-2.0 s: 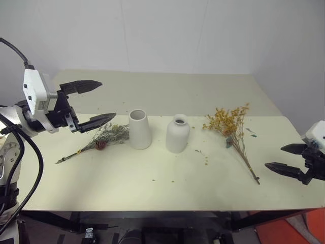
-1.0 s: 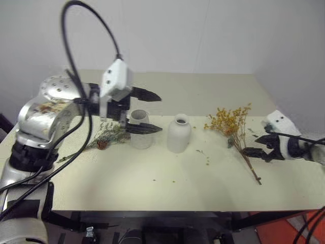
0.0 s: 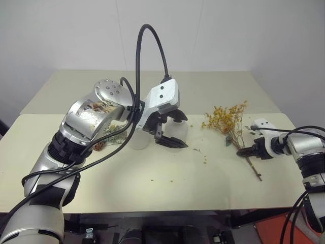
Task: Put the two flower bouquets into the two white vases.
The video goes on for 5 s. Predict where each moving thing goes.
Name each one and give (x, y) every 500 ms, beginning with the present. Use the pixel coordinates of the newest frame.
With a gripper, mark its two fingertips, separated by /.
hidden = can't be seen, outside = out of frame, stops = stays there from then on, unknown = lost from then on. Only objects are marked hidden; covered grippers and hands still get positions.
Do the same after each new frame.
yellow flower bouquet: (232, 134) (240, 112) (253, 65) (238, 29) (200, 37) (191, 51) (189, 62) (184, 94) (181, 98) (181, 98) (184, 97)
left gripper: (187, 120)/(188, 146) (180, 117)/(183, 142) (164, 109)/(170, 132) (136, 111)/(145, 130) (132, 115)/(142, 133) (132, 113)/(142, 132) (131, 112)/(140, 131) (133, 112)/(143, 132) (132, 112)/(142, 132) (90, 98)/(106, 119) (49, 131)/(58, 154)
right gripper: (238, 151)/(237, 154) (244, 136)/(242, 138) (247, 100)/(246, 103) (219, 63)/(217, 65) (182, 70)/(180, 71) (177, 83)/(174, 85) (182, 93)/(172, 94) (192, 102)/(170, 109) (211, 126)/(194, 142) (193, 148)/(188, 175) (186, 156)/(186, 181)

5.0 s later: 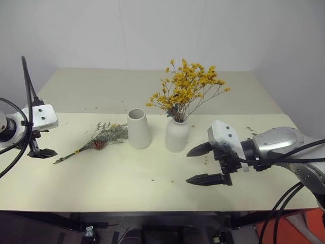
green bouquet with pine cone: (101, 141) (101, 141) (101, 141) (101, 141) (103, 139) (83, 90) (62, 34) (78, 24) (99, 28) (121, 37) (130, 41)
left gripper: (49, 131)/(58, 154) (71, 134)/(77, 151) (81, 144)/(85, 160) (85, 150)/(87, 154) (87, 148)/(89, 151) (81, 109)/(83, 112) (77, 65)/(79, 67) (96, 54)/(97, 56) (116, 59)/(117, 61) (134, 67)/(135, 68) (139, 71)/(140, 73)
right gripper: (186, 156)/(186, 181) (183, 156)/(182, 180) (184, 157)/(182, 179) (185, 156)/(182, 178) (185, 156)/(182, 178) (181, 150)/(175, 171) (176, 140)/(167, 160) (177, 136)/(164, 153) (178, 134)/(164, 151) stops

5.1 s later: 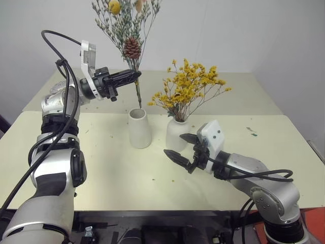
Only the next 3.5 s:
green bouquet with pine cone: (132, 42) (133, 57) (137, 73) (138, 83) (138, 97) (138, 100) stops
left gripper: (140, 72)/(141, 74) (138, 87)/(139, 89) (140, 100)/(141, 102) (125, 95)/(130, 104) (107, 91)/(117, 108) (86, 109)/(98, 130) (79, 117)/(92, 136) (79, 115)/(94, 133)
right gripper: (179, 136)/(164, 150) (179, 136)/(164, 151) (180, 137)/(165, 151) (180, 138)/(165, 152) (179, 139)/(165, 154) (211, 136)/(198, 155) (268, 117)/(251, 142) (276, 116)/(260, 143)

